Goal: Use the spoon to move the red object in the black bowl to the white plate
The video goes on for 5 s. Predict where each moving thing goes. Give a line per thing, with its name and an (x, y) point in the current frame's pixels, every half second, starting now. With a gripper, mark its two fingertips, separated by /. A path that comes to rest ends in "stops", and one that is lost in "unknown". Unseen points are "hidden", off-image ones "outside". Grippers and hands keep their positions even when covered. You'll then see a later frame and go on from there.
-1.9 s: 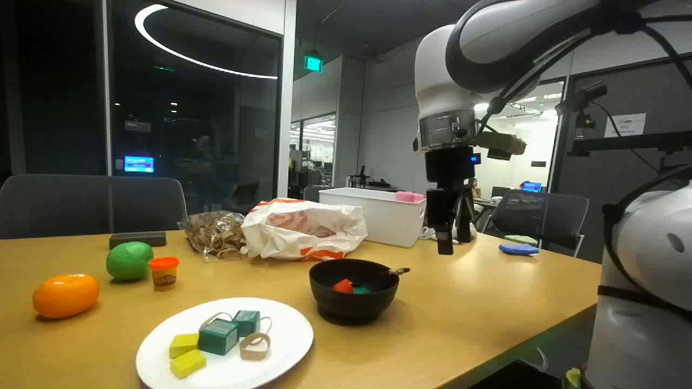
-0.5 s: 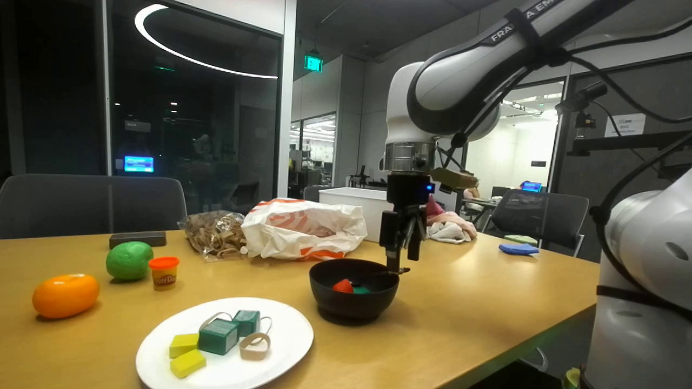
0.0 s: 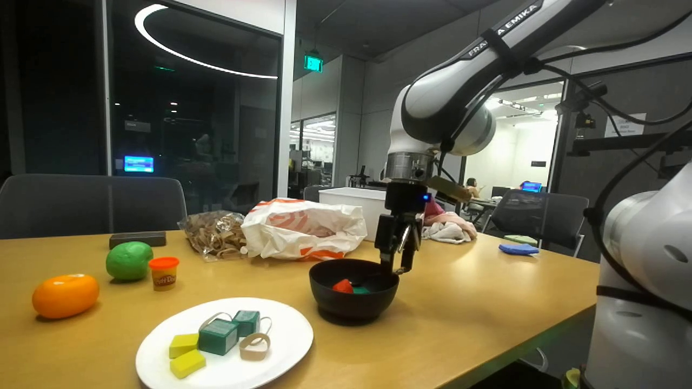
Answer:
black spoon: (373, 282) (371, 282) (359, 263) (360, 262) (379, 253) (385, 244) (383, 234) (370, 238) (354, 249) (350, 258) (353, 271)
red toy strawberry: (343, 290) (342, 290) (336, 293) (331, 294) (326, 294) stops
gripper: (405, 269)/(387, 275) (400, 277)/(392, 281) (392, 273)/(390, 275) (392, 273)/(391, 274) (412, 254)/(411, 257) (428, 242)/(429, 246) (416, 219)/(416, 223) (400, 228)/(400, 232) (386, 235)/(386, 238) (380, 245)/(380, 248) (383, 257)/(384, 260)

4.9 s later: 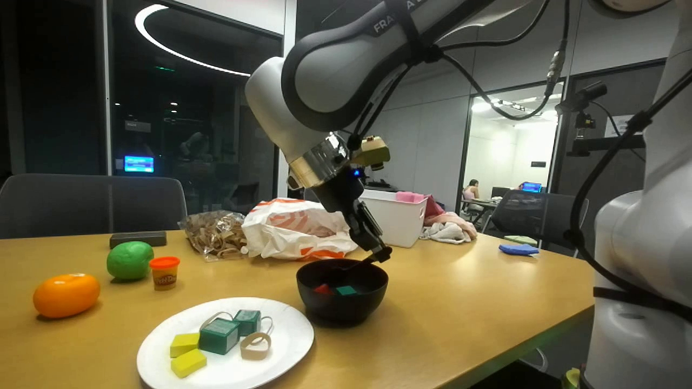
black spoon: (353, 269) (355, 276) (358, 279) (359, 287) (356, 291) (353, 292) (349, 290) (345, 286) (339, 279) (330, 273) (325, 272)
red toy strawberry: (324, 294) (324, 294) (324, 294) (324, 296) (325, 297) (324, 297) (321, 293) (318, 288) (313, 280) (301, 276) (271, 307)
gripper: (384, 255)/(384, 257) (386, 265)/(386, 267) (391, 265)/(391, 267) (399, 280)/(399, 282) (393, 287)/(393, 288) (388, 287)/(387, 287) (385, 284)/(383, 284) (379, 283)/(376, 282) (375, 274)/(373, 272) (371, 264)/(369, 261) (371, 262)/(369, 260)

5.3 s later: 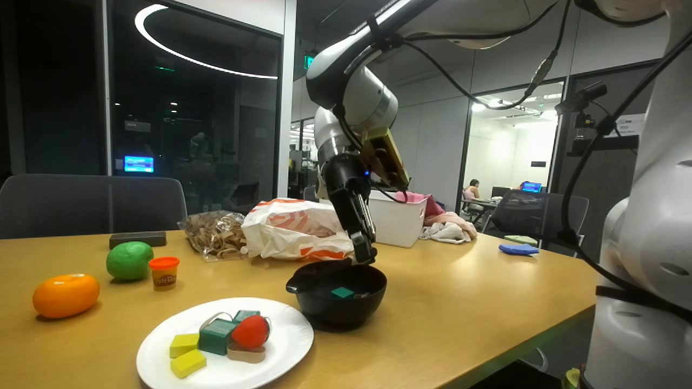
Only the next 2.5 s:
black spoon: (323, 273) (326, 242) (353, 243) (362, 269) (362, 290) (362, 293)
red toy strawberry: (251, 332) (279, 325) stops
gripper: (370, 264)/(368, 262) (367, 235)/(365, 234) (390, 238)/(388, 238) (400, 262)/(398, 261) (400, 270)/(393, 269) (396, 251)/(382, 246)

